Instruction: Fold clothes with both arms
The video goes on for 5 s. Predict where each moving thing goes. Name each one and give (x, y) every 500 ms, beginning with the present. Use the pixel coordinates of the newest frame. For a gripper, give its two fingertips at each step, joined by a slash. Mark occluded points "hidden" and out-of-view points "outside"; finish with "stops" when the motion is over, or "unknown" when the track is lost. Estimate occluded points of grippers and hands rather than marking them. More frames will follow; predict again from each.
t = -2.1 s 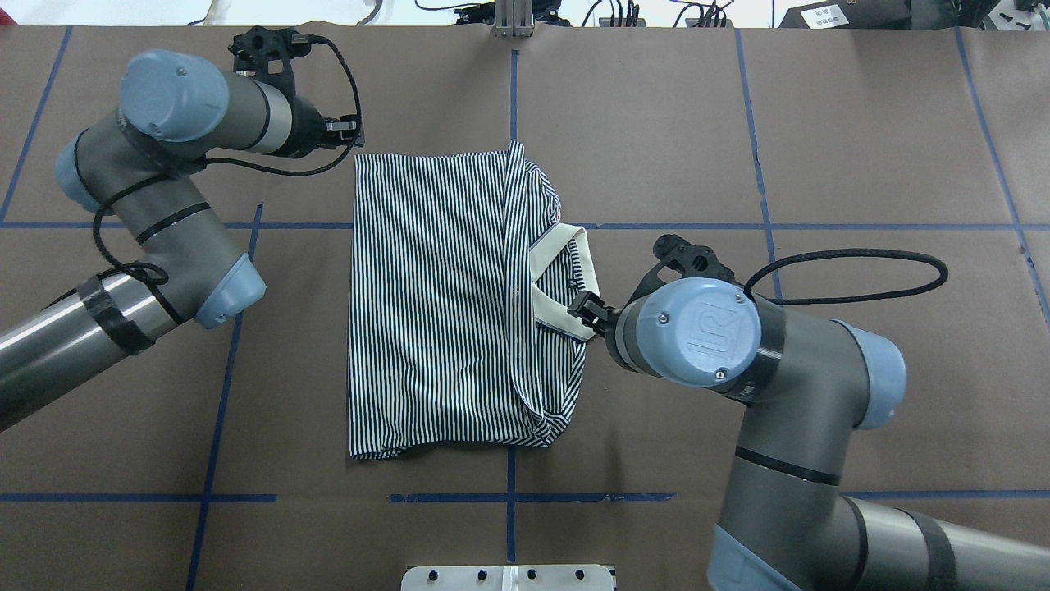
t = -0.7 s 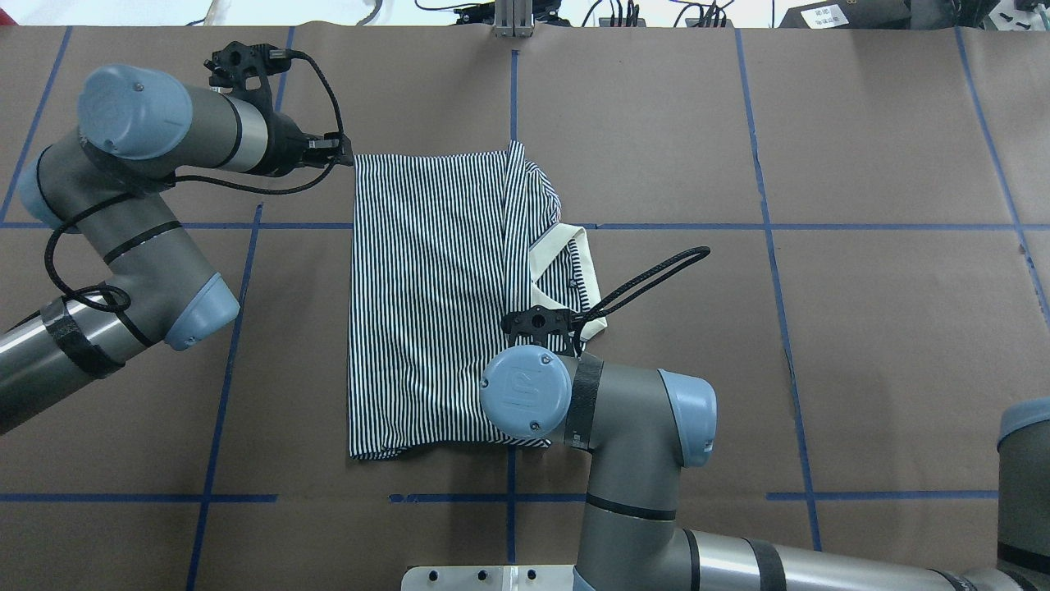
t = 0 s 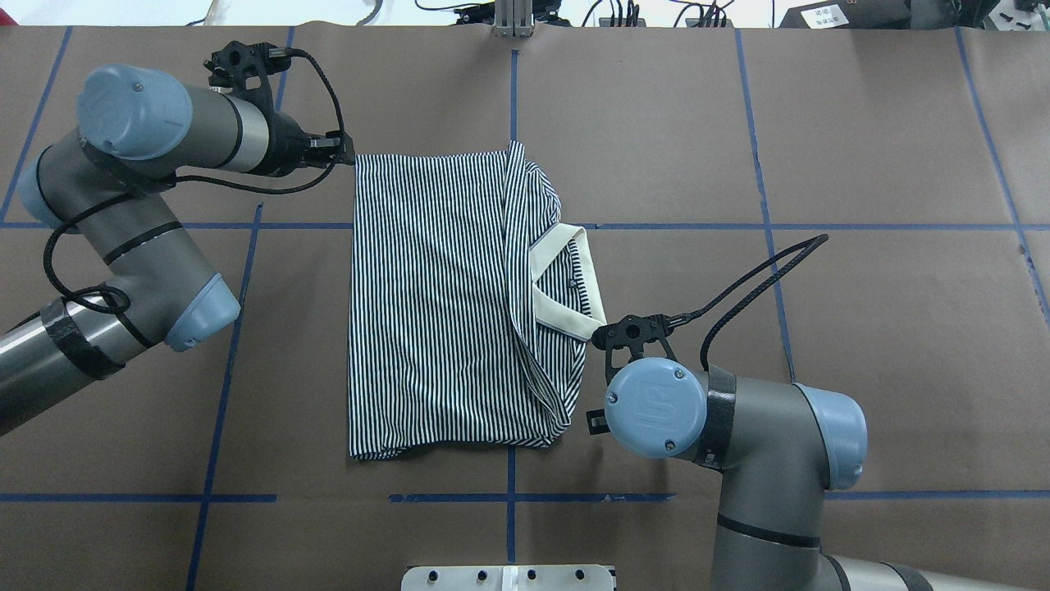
robot's right gripper: (611, 418)/(675, 405) (531, 383)/(594, 370) (514, 388)/(573, 366) (533, 391)/(589, 367) (600, 382)/(655, 356) (583, 348)/(641, 323) (504, 313)/(562, 295) (513, 321)/(570, 304) (518, 328)/(575, 311) (519, 339)/(575, 322) (588, 332)/(645, 312)

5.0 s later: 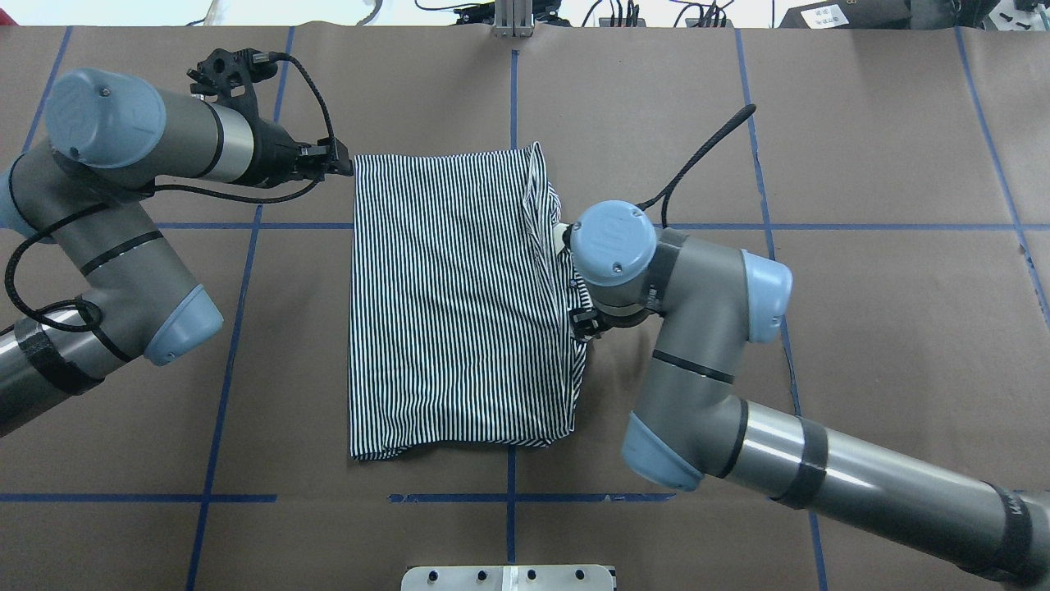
robot's left gripper: (323, 174)/(350, 169) (326, 172)/(353, 166) (327, 170)/(354, 164) (327, 171)/(354, 165) (327, 171)/(354, 165) (328, 171)/(355, 165) (328, 171)/(355, 165) (328, 170)/(355, 164) (329, 172)/(356, 165) (341, 262)/(368, 248) (344, 385)/(374, 363)
robot's right gripper: (596, 332)/(653, 311) (604, 325)/(666, 309) (544, 353)/(600, 371) (536, 386)/(575, 411) (539, 391)/(576, 417) (541, 393)/(577, 418) (546, 402)/(565, 415) (545, 405)/(554, 411) (546, 406)/(549, 409) (549, 408)/(552, 411) (556, 414)/(560, 416)

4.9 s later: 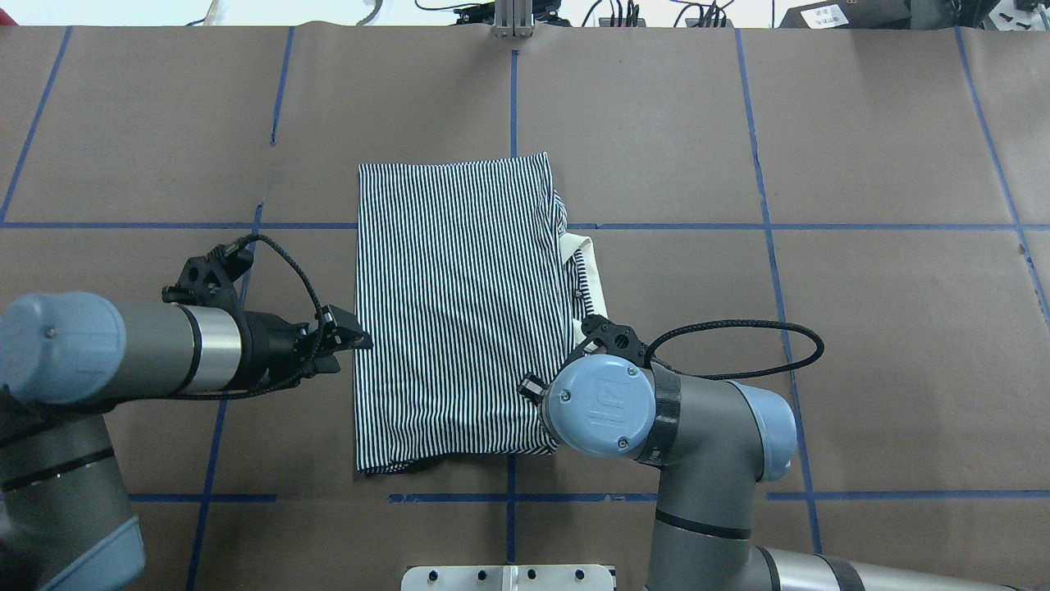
striped shirt with white collar: (469, 312) (469, 312) (469, 312) (469, 312) (469, 312) (471, 315) (475, 295) (480, 273) (476, 261) (471, 251) (469, 245)
robot's left gripper: (340, 361)/(371, 340) (345, 440)/(379, 420) (347, 461)/(379, 444) (352, 468)/(381, 453) (362, 471)/(378, 463) (374, 463)/(375, 462) (385, 421)/(386, 420) (382, 276)/(383, 275) (366, 228)/(367, 227) (356, 176)/(357, 176) (322, 130)/(342, 124)
robot's right gripper: (556, 413)/(559, 415) (556, 415)/(559, 417) (555, 415)/(559, 417) (555, 415)/(559, 417) (555, 415)/(559, 417) (556, 417)/(559, 419) (570, 395)/(573, 398) (557, 261)/(559, 264) (537, 203)/(539, 206) (536, 159)/(544, 176) (551, 98)/(574, 144)

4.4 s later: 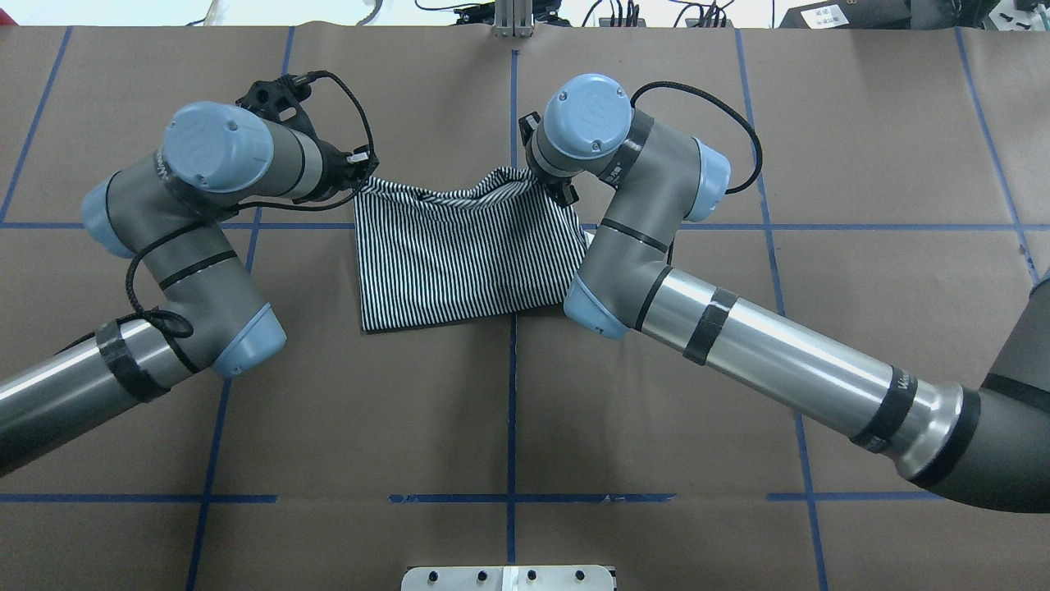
robot's left gripper: (359, 183)/(360, 182) (324, 132)/(343, 127) (277, 127)/(299, 124) (105, 93)/(126, 97) outside outside outside outside outside outside outside
robot's right gripper: (535, 165)/(542, 179) (549, 101)/(571, 145) (635, 112)/(672, 155) (830, 114)/(882, 136) (1010, 134)/outside outside outside outside outside outside outside

